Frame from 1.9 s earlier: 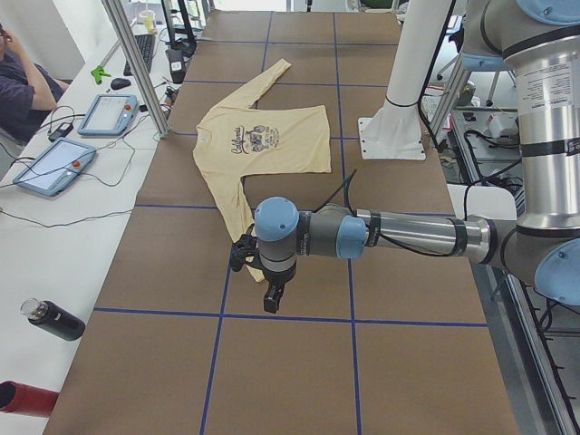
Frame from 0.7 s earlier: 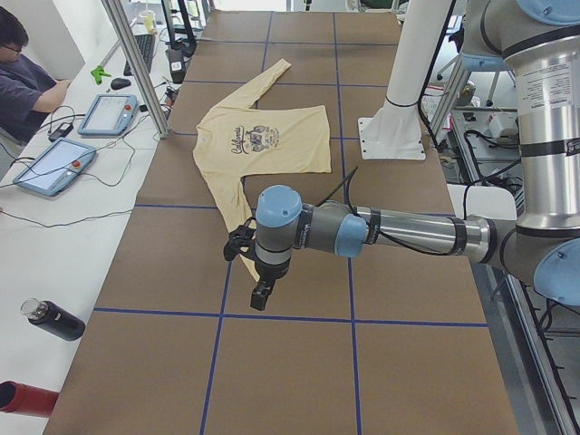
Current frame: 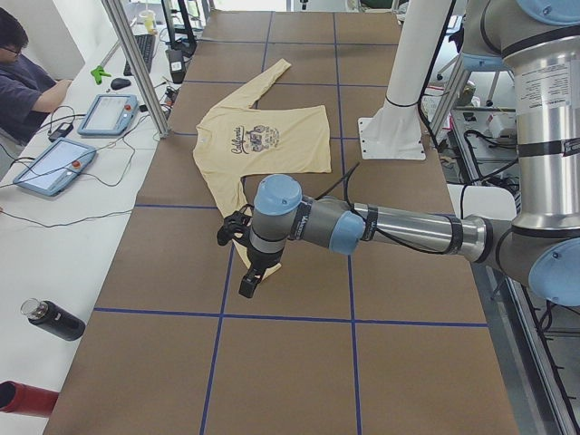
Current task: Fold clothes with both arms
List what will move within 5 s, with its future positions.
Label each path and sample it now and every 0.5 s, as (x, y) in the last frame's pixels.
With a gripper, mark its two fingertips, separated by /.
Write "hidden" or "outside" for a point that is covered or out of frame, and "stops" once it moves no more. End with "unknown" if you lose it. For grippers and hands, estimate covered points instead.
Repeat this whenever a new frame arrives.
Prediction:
robot's left gripper: (240, 285)/(259, 260) (196, 239)/(222, 221) (190, 231)/(217, 214) stops
robot's right gripper: (299, 10)/(297, 3) (291, 7)/(287, 0) (289, 11)/(286, 4) (286, 32)/(285, 24) (278, 56)/(279, 49) (277, 63)/(277, 57) (279, 63)/(279, 58) (280, 64)/(280, 60) (281, 62)/(281, 61) (276, 55)/(276, 54) (257, 45)/(257, 45)

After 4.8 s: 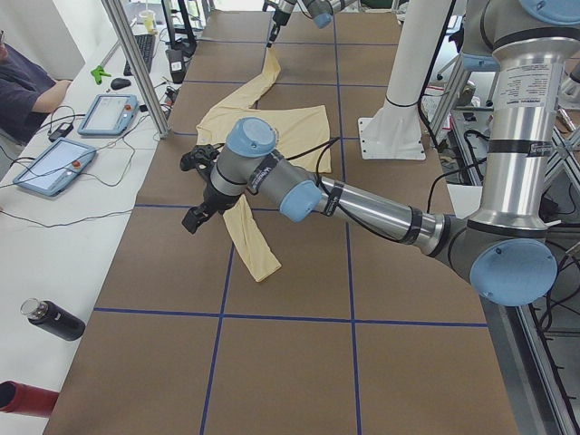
robot's left gripper: (191, 230)/(218, 214) (191, 230)/(218, 213) (191, 232)/(218, 215) (191, 235)/(218, 218) (191, 239)/(218, 221) (191, 238)/(218, 221) (191, 232)/(218, 215) (213, 222)/(238, 206) (242, 232)/(261, 214) (254, 248)/(272, 230) (261, 265)/(277, 248)
robot's right gripper: (268, 49)/(268, 49) (247, 46)/(247, 46) (229, 60)/(229, 60) (209, 81)/(209, 81) (213, 100)/(214, 100) (207, 102)/(218, 96) (206, 94)/(221, 84) (230, 67)/(238, 57) (261, 33)/(262, 23) (283, 15)/(281, 7) (289, 11)/(287, 3)

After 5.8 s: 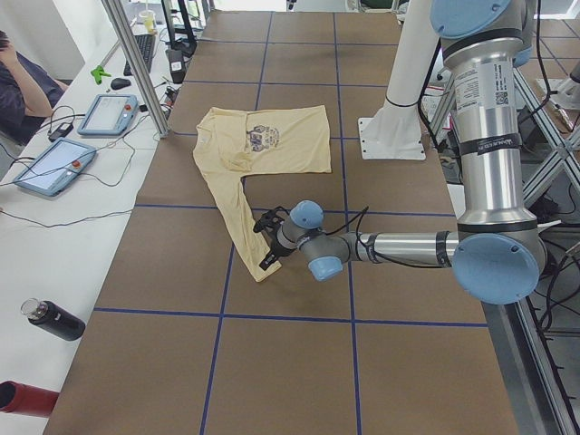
robot's left gripper: (263, 267)/(274, 255) (265, 267)/(275, 256) (266, 270)/(276, 259) (268, 269)/(278, 259) (269, 269)/(277, 260) (270, 269)/(278, 261) (271, 269)/(277, 263) (274, 262)/(274, 262) (276, 238)/(276, 238) (263, 177)/(263, 177) (246, 120)/(246, 120)

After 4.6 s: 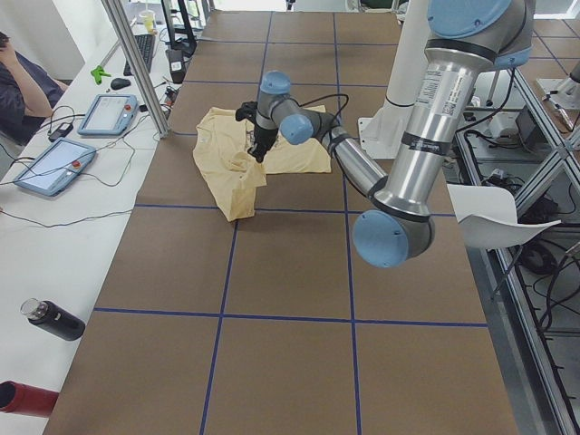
robot's left gripper: (259, 161)/(259, 161) (243, 111)/(243, 111) (247, 85)/(247, 84) (253, 85)/(254, 80) (252, 96)/(259, 84) (266, 132)/(276, 118) (294, 152)/(303, 136) (316, 164)/(318, 147) (321, 169)/(321, 155) (325, 170)/(325, 158) (328, 173)/(328, 162)
robot's right gripper: (289, 11)/(287, 3) (288, 11)/(287, 3) (288, 11)/(287, 4) (288, 11)/(287, 4) (282, 14)/(281, 8) (288, 39)/(290, 33) (308, 69)/(310, 62) (317, 79)/(320, 71) stops

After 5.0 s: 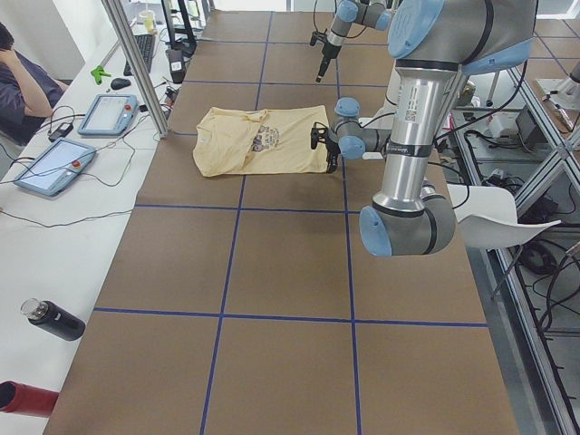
robot's right gripper: (317, 82)/(320, 74) (317, 82)/(320, 74) (317, 82)/(320, 74) (316, 82)/(319, 74) (316, 87)/(319, 78) (325, 102)/(327, 93) (328, 109)/(329, 102) (323, 109)/(324, 103) (322, 109)/(323, 103) (322, 110)/(323, 105) (322, 110)/(322, 109)

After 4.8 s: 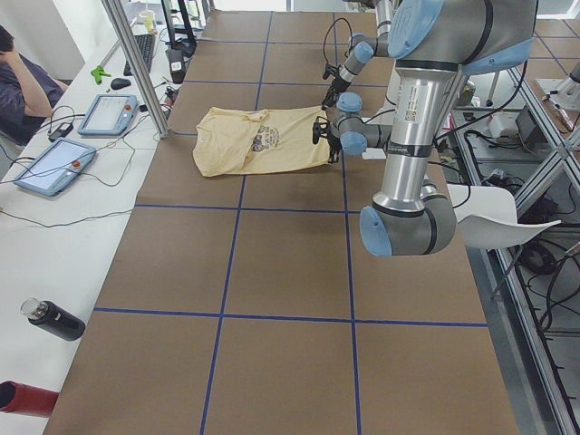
yellow long-sleeve printed shirt: (261, 140) (262, 138) (263, 136) (270, 136) (291, 138) (282, 142) (279, 143) stops
robot's left gripper: (330, 163)/(330, 162) (330, 162)/(330, 162) (333, 150)/(333, 150) (356, 118)/(356, 118) (341, 126)/(341, 126) (290, 136)/(290, 135) (270, 137)/(270, 137) (256, 153)/(256, 153) (248, 161)/(248, 161) (247, 163)/(255, 153) (263, 175)/(272, 160)
robot's right gripper: (322, 110)/(323, 106) (322, 110)/(322, 109) (322, 98)/(322, 98) (343, 66)/(343, 66) (327, 71)/(327, 71) (289, 76)/(289, 76) (272, 81)/(272, 81) (261, 95)/(262, 94) (250, 101)/(252, 98) (250, 93)/(255, 84) (258, 85)/(261, 76)

